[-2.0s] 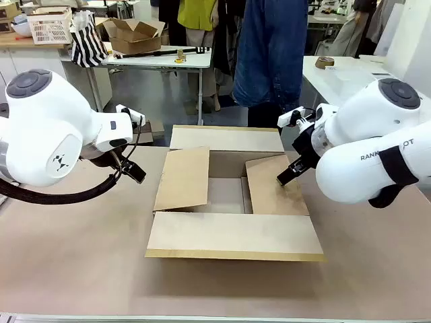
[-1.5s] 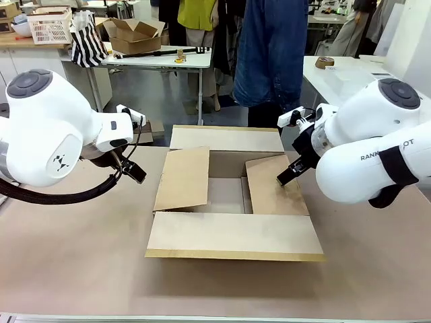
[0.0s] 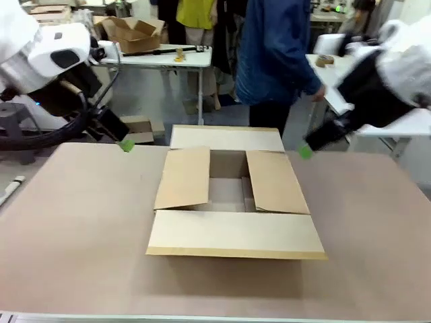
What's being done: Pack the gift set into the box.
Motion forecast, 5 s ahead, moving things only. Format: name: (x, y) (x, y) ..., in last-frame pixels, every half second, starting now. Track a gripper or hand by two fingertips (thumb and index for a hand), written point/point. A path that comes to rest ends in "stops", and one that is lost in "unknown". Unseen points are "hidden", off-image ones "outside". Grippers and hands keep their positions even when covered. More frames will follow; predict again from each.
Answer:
gray CAMPUS pencil pouch: hidden hidden (385, 97) (364, 59) (348, 66) (347, 72) stops
white marker with black cap: hidden hidden hidden (396, 95) (396, 95) (396, 95) (396, 95) (396, 95) (396, 94) (394, 85) (375, 61)
hand on the left: (323, 96)/(319, 102) outside (387, 90)/(395, 91) (372, 54)/(378, 55) (355, 61)/(355, 65) (350, 69)/(348, 76) (353, 66)/(350, 72) (385, 74)/(388, 78) (395, 90)/(397, 94) (394, 82)/(393, 86) (375, 59)/(372, 65)
robot's left gripper: (129, 149)/(102, 138) (127, 150)/(100, 139) (66, 88)/(71, 112) (82, 27)/(101, 78) (62, 30)/(85, 81) (111, 51)/(118, 96) (199, 121)/(169, 123) (216, 150)/(182, 146) (219, 157)/(185, 150) (224, 177)/(189, 167) (218, 184)/(185, 175)
robot's right gripper: (331, 140)/(301, 153) (337, 143)/(307, 152) (391, 86)/(399, 43) (425, 52)/outside outside stops

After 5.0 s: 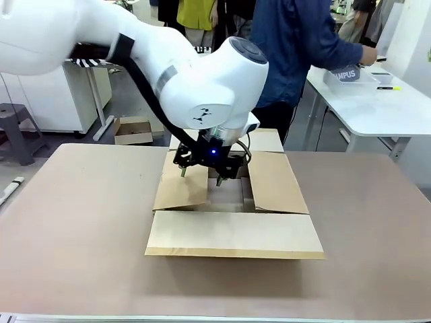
yellow and black highlighter: (389, 88) (389, 88) (389, 88) (389, 88) (389, 88) (389, 88) (391, 84) (394, 78) (386, 68) (370, 63) (353, 84)
hand on the left: (375, 59)/(372, 65) (364, 69)/(360, 76) (358, 76)/(353, 82) (362, 77)/(358, 83) (373, 79)/(369, 85) (384, 82)/(381, 87) (390, 80)/(387, 84) (393, 75)/(389, 79) (385, 65)/(381, 71) (370, 59)/(366, 66) (357, 74)/(352, 81)
robot's left gripper: (218, 184)/(185, 175) (213, 187)/(182, 176) (204, 185)/(173, 173) (201, 176)/(170, 163) (192, 164)/(159, 150) (168, 152)/(133, 139) (163, 158)/(128, 148) (150, 157)/(114, 152) (160, 159)/(129, 161) (162, 162)/(135, 169) (148, 169)/(121, 176)

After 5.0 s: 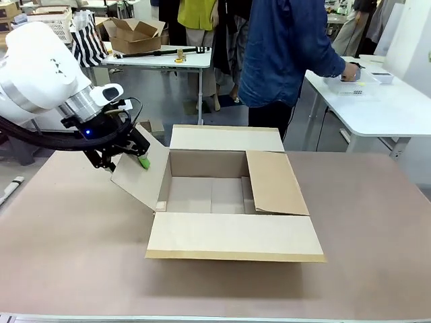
white digital clock: (382, 77) (382, 77) hidden hidden hidden hidden hidden hidden hidden (353, 70) hidden
hand on the left: (357, 74)/(352, 81) (355, 76)/(350, 81) outside outside outside outside (378, 70)/(383, 74) (379, 66)/(384, 71) (382, 53)/(383, 60) (363, 61)/(357, 70) (357, 67)/(353, 74)
robot's right gripper: outside (409, 64)/outside (297, 132)/(273, 117) (300, 134)/(271, 122) (284, 167)/(249, 171) (281, 172)/(247, 178) (274, 178)/(241, 182) (282, 181)/(249, 186) (280, 178)/(247, 185) (292, 170)/(258, 179) (300, 164)/(265, 174)

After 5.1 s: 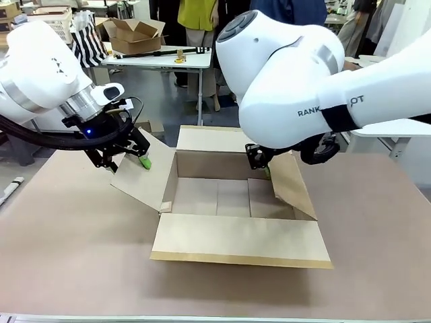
hand on the left: (356, 68)/(352, 75) outside outside outside (347, 76)/(343, 83) (309, 106)/(303, 113) (284, 125)/(277, 131) (287, 127)/(282, 133) (294, 131)/(290, 137) (300, 130)/(294, 137) (313, 114)/(308, 121)
robot's right gripper: (305, 162)/(269, 173) (339, 160)/(298, 170) (372, 174)/(330, 176) (371, 177)/(329, 179) (368, 175)/(335, 167) (366, 188)/(335, 177) stops

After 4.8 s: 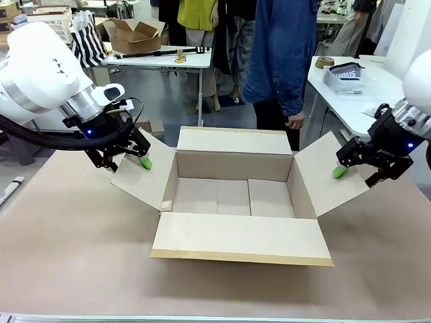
white plastic basket: (351, 81) (351, 81) (351, 81) (350, 80) (351, 72) (352, 62) (337, 67) (299, 77) (274, 87) (253, 112) (238, 171)
gray CAMPUS pencil pouch: (345, 73) (345, 73) (345, 73) (346, 71) (348, 62) (353, 52) (345, 60) (314, 70) (294, 81) (280, 105) (269, 165)
white marker with black cap: hidden hidden hidden hidden hidden hidden hidden hidden hidden (213, 116) (197, 172)
yellow and black highlighter: hidden hidden hidden hidden hidden hidden (325, 79) (281, 87) (246, 95) (220, 117) (205, 173)
white digital clock: (350, 82) hidden hidden hidden hidden hidden (333, 73) (294, 79) (267, 88) (247, 111) (234, 171)
hand on the left: (302, 122)/(296, 129) (330, 101)/(325, 108) (358, 79)/(353, 87) (364, 78)/(359, 86) (368, 71)/(363, 79) (363, 61)/(358, 69) (333, 64)/(329, 71) (269, 66)/(268, 75) (231, 68)/(225, 78) (203, 87)/(192, 97) (186, 152)/(175, 163)
hand on the right: outside outside outside outside outside (340, 44)/(346, 44) (340, 48)/(348, 48) (327, 60)/(335, 62) (315, 72)/(324, 79) (305, 97)/(314, 108) (293, 156)/(302, 164)

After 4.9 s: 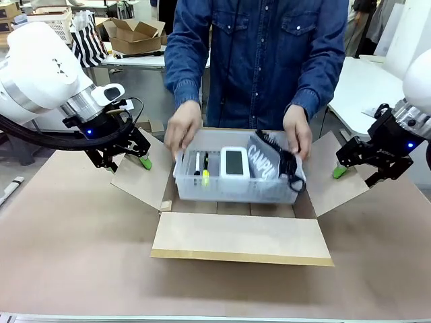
white plastic basket: (239, 167) (236, 185) (234, 189) stops
gray CAMPUS pencil pouch: (270, 160) (264, 186) (263, 190) stops
white marker with black cap: (197, 168) (195, 191) (196, 195) stops
yellow and black highlighter: (205, 168) (203, 191) (204, 195) stops
white digital clock: (234, 166) (231, 190) (230, 194) stops
hand on the left: (186, 147)/(175, 158) (188, 171)/(175, 184) (189, 175)/(175, 188) (193, 164)/(181, 174) (208, 140)/(198, 146) outside outside outside outside outside outside
hand on the right: (294, 150)/(304, 159) (286, 179)/(296, 187) (284, 182)/(293, 190) (281, 170)/(298, 185) (291, 151)/(299, 159) (292, 143)/(296, 148) (293, 143)/(297, 147) (296, 144)/(298, 149) (296, 145)/(298, 150) (293, 145)/(296, 150) (292, 146)/(295, 150)
robot's left gripper: (149, 168)/(122, 176) (149, 168)/(122, 176) (149, 168)/(122, 176) (149, 168)/(122, 176) (149, 168)/(122, 176) (150, 149)/(123, 158) (117, 93)/(117, 124) (81, 99)/(97, 142) (79, 96)/(96, 138) stops
robot's right gripper: (367, 186)/(336, 176) (367, 186)/(336, 176) (367, 186)/(336, 176) (367, 186)/(336, 176) (367, 186)/(336, 176) (368, 175)/(336, 166) (370, 158)/(357, 133) (415, 142)/(410, 100) (406, 153)/(400, 113) stops

